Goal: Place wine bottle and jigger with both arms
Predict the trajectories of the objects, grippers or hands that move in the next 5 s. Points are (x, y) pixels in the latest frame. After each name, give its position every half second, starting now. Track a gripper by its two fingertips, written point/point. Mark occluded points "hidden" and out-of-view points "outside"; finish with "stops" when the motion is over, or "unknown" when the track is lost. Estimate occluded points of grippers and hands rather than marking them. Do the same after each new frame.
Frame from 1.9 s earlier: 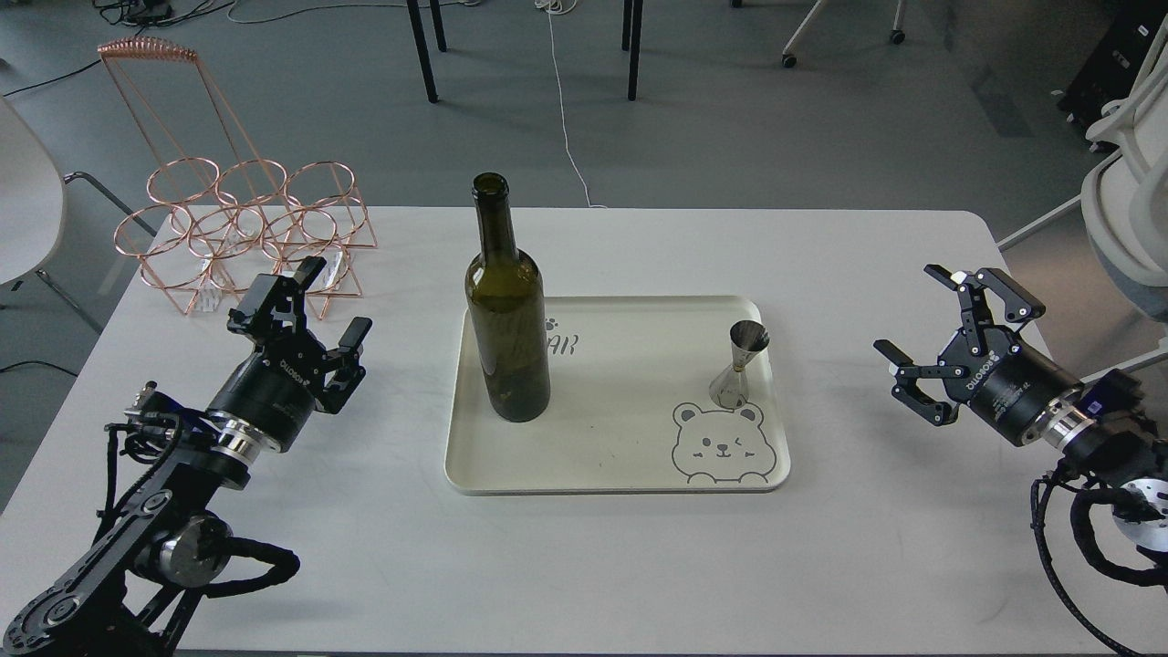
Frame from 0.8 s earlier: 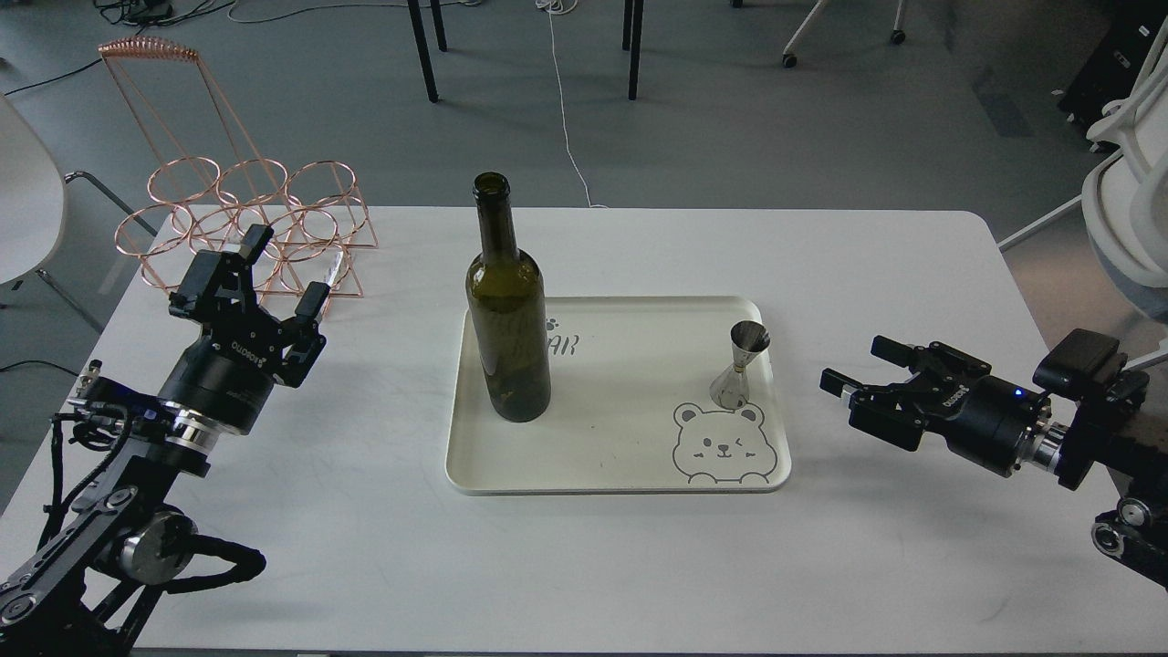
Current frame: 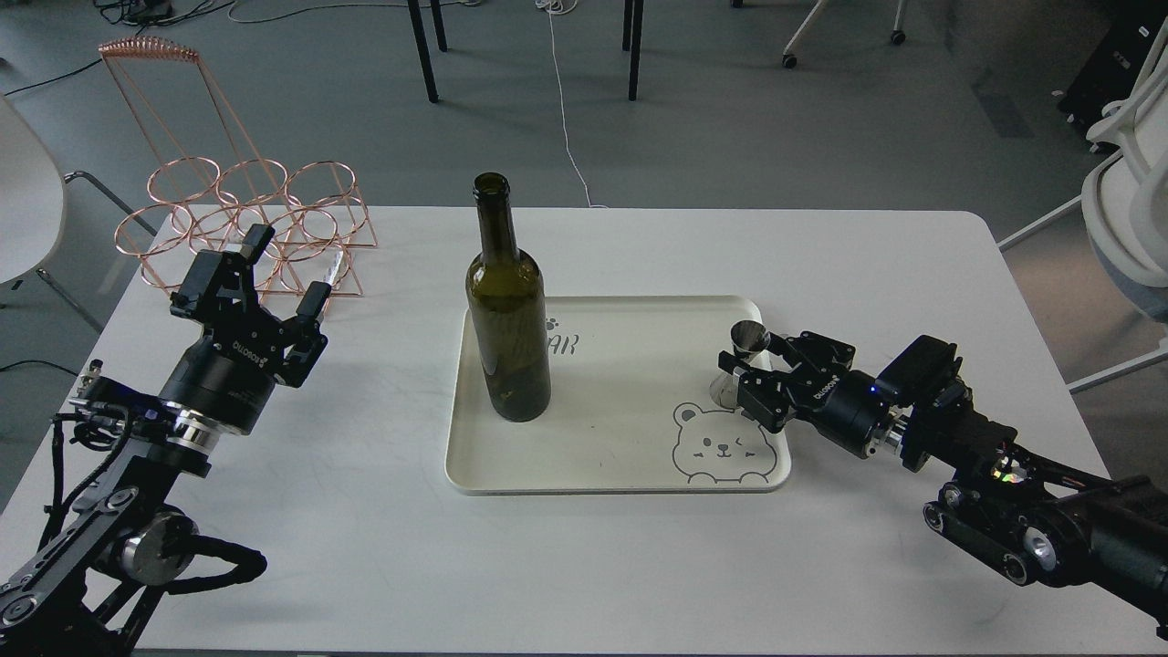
steel jigger: (739, 363) (782, 322) (833, 284) (909, 308) (916, 330) (916, 334) (916, 334) (916, 334) hidden hidden hidden
robot's left gripper: (263, 226)/(322, 278) (264, 227)/(323, 279) (265, 227)/(324, 279) (267, 220)/(326, 273) (266, 220)/(326, 273) (266, 219)/(326, 272) (265, 218)/(325, 271) (244, 203)/(296, 259) (372, 295)/(330, 283) (459, 249)/(408, 196) (535, 254)/(489, 200)
robot's right gripper: (727, 353)/(740, 344) (725, 343)/(728, 341) (827, 275)/(831, 274) (898, 303)/(903, 302) (894, 326)/(920, 321) (903, 340)/(962, 330) (928, 385)/(972, 396) (889, 220)/(867, 285) (884, 232)/(849, 299) stops

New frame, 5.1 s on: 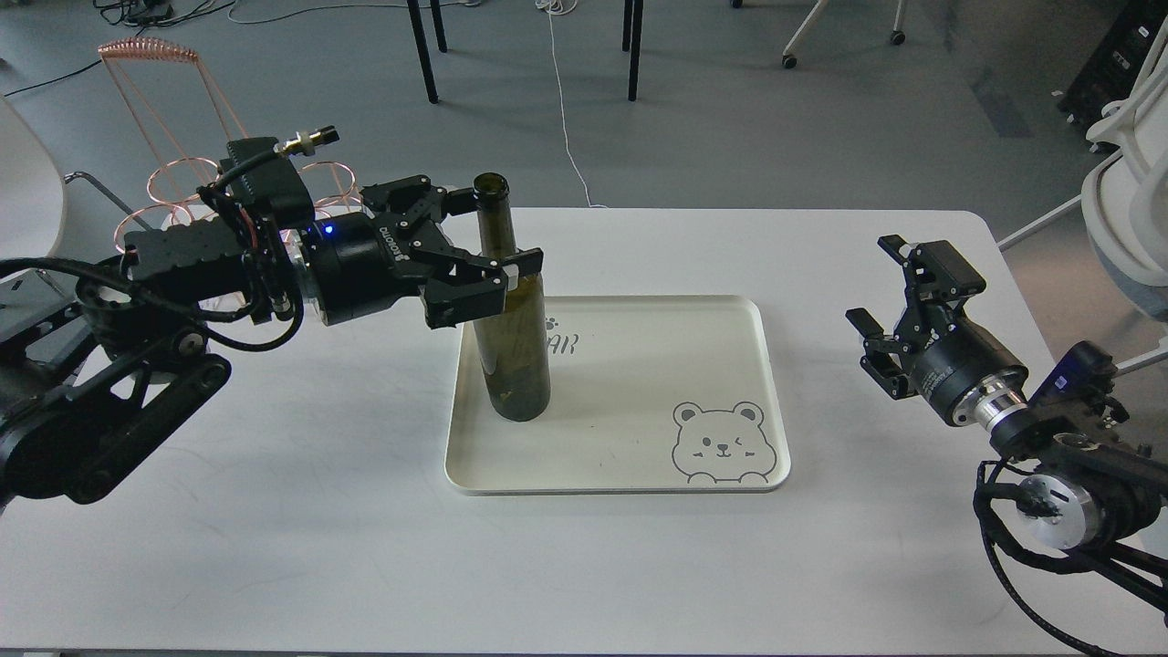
dark green wine bottle: (507, 314) (511, 314) (500, 194) (339, 90) (275, 109) (253, 126) (263, 133) (266, 150) (280, 180) (284, 192) (286, 202)
robot's left gripper: (544, 251)/(499, 198) (550, 216)/(544, 209) (530, 63)/(524, 56) outside outside outside outside (263, 9)/(249, 4) (279, 50)/(264, 45) (289, 80)/(268, 75) (304, 92)/(243, 76)

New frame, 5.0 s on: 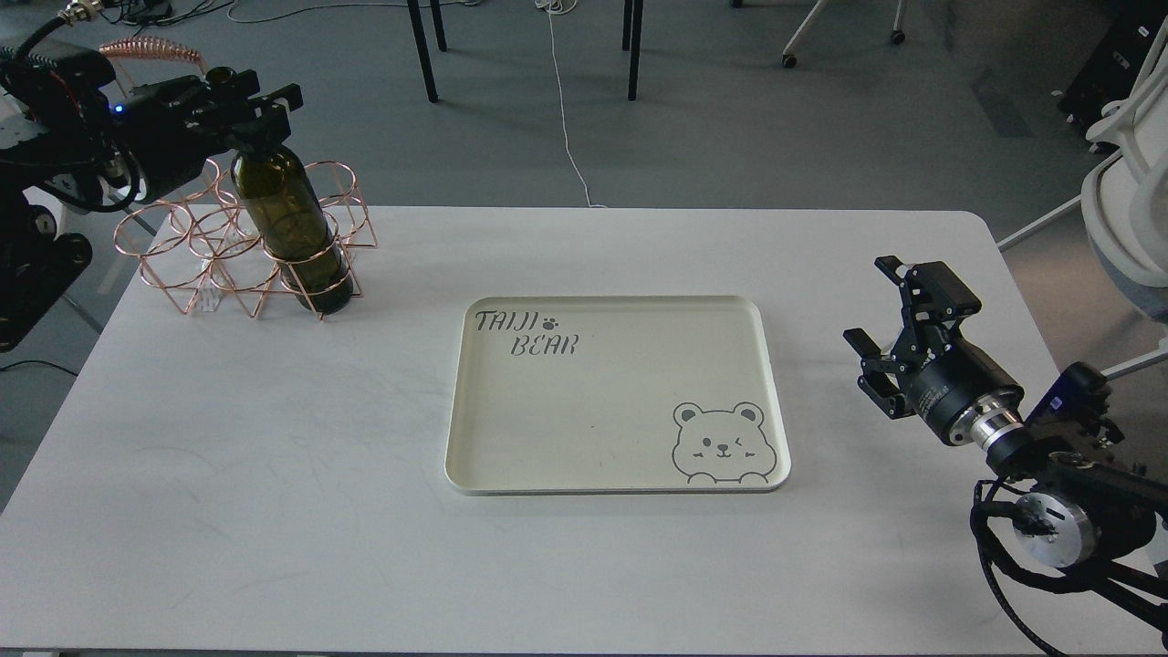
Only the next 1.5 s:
robot's left gripper: (304, 92)/(242, 76) (259, 125)/(194, 113) (307, 138)/(280, 163) (351, 178)/(387, 233)
robot's right gripper: (882, 260)/(850, 327) (886, 257)/(853, 323) (871, 248)/(836, 314) (865, 235)/(826, 300)

